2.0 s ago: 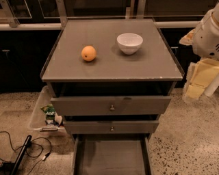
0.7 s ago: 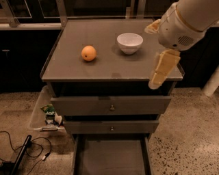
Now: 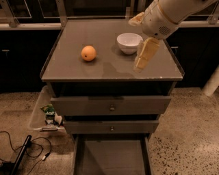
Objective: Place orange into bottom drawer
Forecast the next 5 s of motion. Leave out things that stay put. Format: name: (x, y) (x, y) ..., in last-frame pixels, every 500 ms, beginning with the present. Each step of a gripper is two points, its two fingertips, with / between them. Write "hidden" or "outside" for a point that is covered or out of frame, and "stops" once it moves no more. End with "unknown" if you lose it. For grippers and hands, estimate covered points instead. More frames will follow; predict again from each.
robot gripper: (129, 22)/(137, 71) (126, 23)/(135, 73) (119, 23)/(126, 73) (111, 24)/(116, 73) (107, 25)/(111, 71) (102, 26)/(106, 70) (96, 28)/(100, 69) (94, 29)/(96, 67) (91, 33)/(92, 68) (90, 36)/(90, 68) (88, 40)/(88, 66)

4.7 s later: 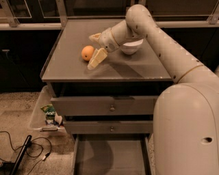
orange: (89, 53) (88, 54) (88, 55) (88, 55) (89, 55) (92, 56) (96, 64) (103, 77) (110, 91) (114, 103) (119, 127)
robot gripper: (89, 37)/(90, 68) (87, 42)/(87, 65) (85, 47)/(85, 61) (85, 46)/(85, 61) (87, 46)/(86, 61) (89, 47)/(88, 63) (93, 54)/(93, 73) (101, 66)/(100, 87) (108, 80)/(107, 100) (112, 93)/(110, 112) (118, 117)/(115, 135)

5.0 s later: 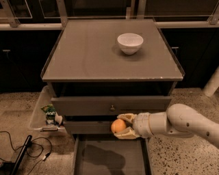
orange: (119, 127) (118, 134) (118, 145) (119, 157) (119, 162) (122, 157) (126, 152) (127, 148) (126, 147) (122, 147) (121, 148)
robot gripper: (118, 117)/(115, 135) (117, 125)/(114, 141) (117, 136)/(115, 152) (118, 149)/(116, 164) (118, 154)/(116, 167) (122, 149)/(119, 162) (126, 145)/(122, 157) (127, 141)/(124, 154) (126, 140)/(123, 153) (122, 140)/(120, 153) (121, 142)/(119, 154)

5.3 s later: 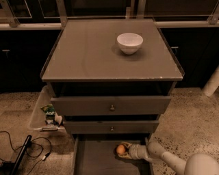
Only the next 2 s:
robot gripper: (121, 143)/(118, 155) (121, 144)/(118, 156) (120, 145)/(118, 157) (121, 144)/(118, 160) (122, 141)/(120, 166)

